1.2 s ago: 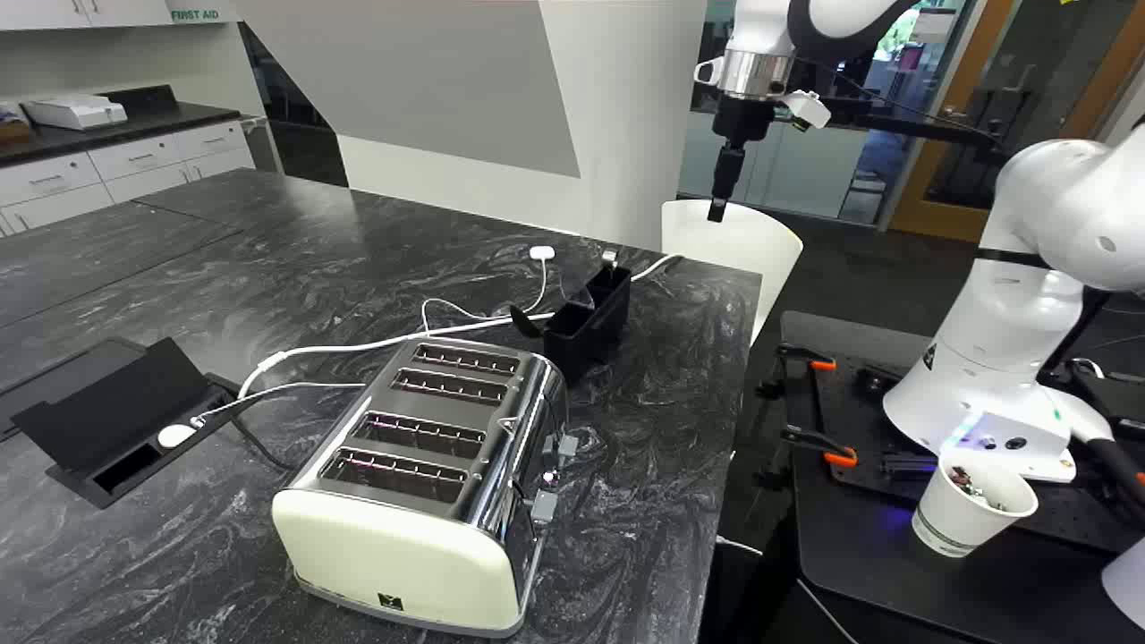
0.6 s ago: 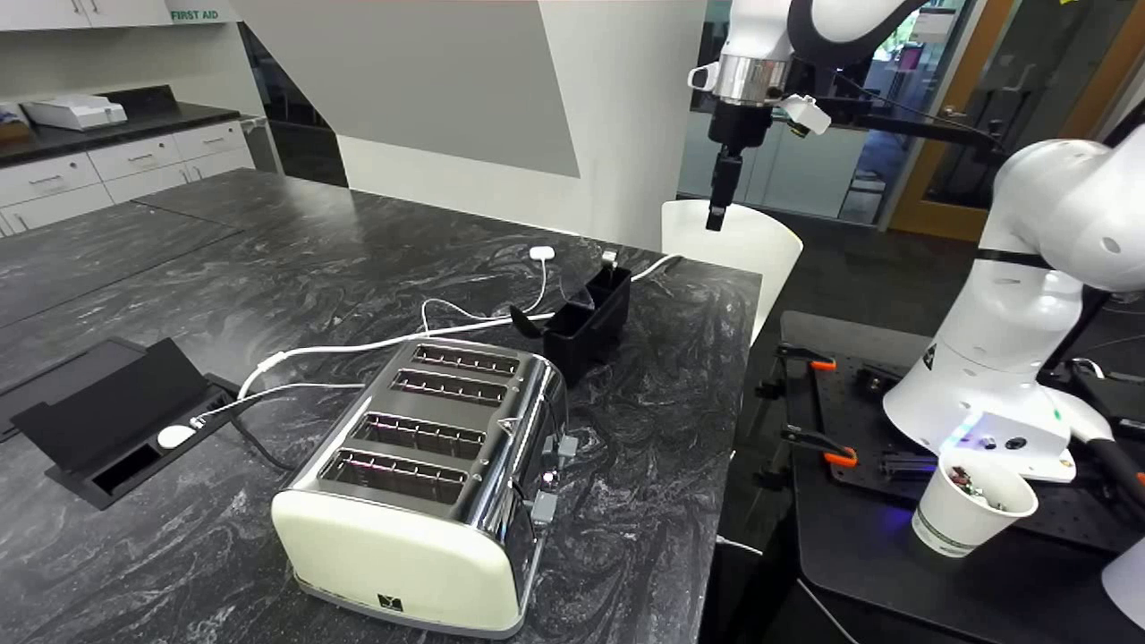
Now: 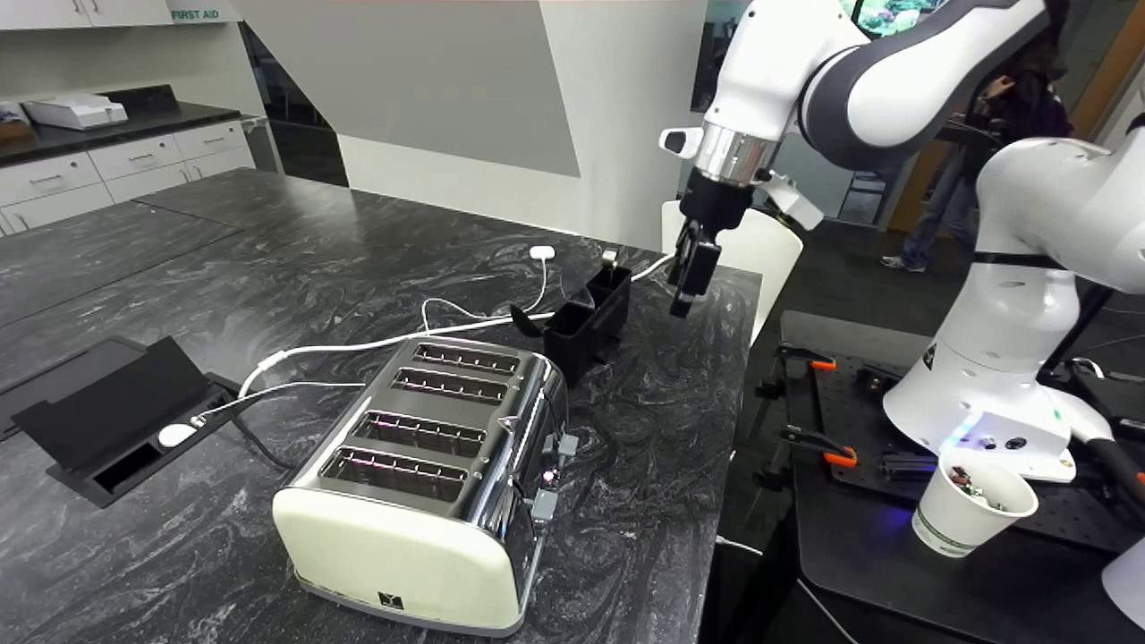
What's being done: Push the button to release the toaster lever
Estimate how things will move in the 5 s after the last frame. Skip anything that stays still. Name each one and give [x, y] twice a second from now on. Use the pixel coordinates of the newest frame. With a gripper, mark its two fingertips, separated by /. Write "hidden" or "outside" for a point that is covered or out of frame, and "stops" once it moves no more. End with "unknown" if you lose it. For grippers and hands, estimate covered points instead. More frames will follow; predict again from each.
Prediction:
gripper: [672, 285]/[675, 314] [648, 331]/[651, 366] [639, 346]/[636, 373] [627, 378]/[624, 385] [606, 385]/[606, 385] [609, 385]/[609, 385] [619, 408]/[619, 408] [622, 415]/[621, 415] [609, 430]/[609, 430] [595, 442]/[595, 442] [581, 446]/[580, 446]

